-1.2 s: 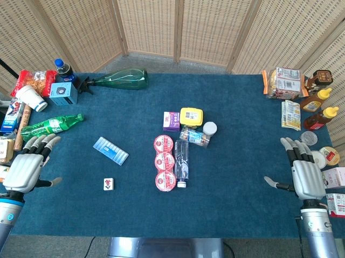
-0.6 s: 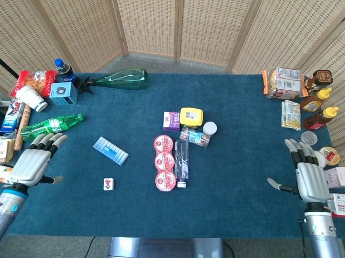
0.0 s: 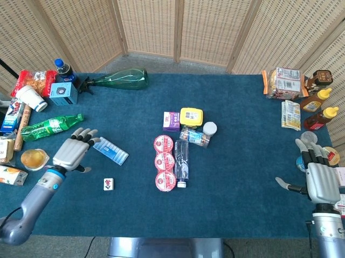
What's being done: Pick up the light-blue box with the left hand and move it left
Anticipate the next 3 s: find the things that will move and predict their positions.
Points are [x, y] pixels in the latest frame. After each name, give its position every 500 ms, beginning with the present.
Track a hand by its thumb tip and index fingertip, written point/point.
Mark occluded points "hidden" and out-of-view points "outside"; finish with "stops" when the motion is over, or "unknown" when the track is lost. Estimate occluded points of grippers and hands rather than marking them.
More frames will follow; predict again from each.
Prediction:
light-blue box: [111, 151] [111, 151] [111, 151] [110, 153] [106, 148] [99, 137] [90, 126]
left hand: [91, 169]/[100, 140] [104, 165]/[114, 138] [108, 165]/[117, 142] [109, 164]/[115, 145] [105, 158]/[109, 140] [98, 147]/[99, 128] [89, 138]/[89, 115]
right hand: [276, 178]/[296, 140] [284, 178]/[306, 140] [288, 179]/[313, 141] [290, 180]/[315, 142] [288, 180]/[313, 142] [285, 180]/[309, 142] [285, 181]/[308, 144]

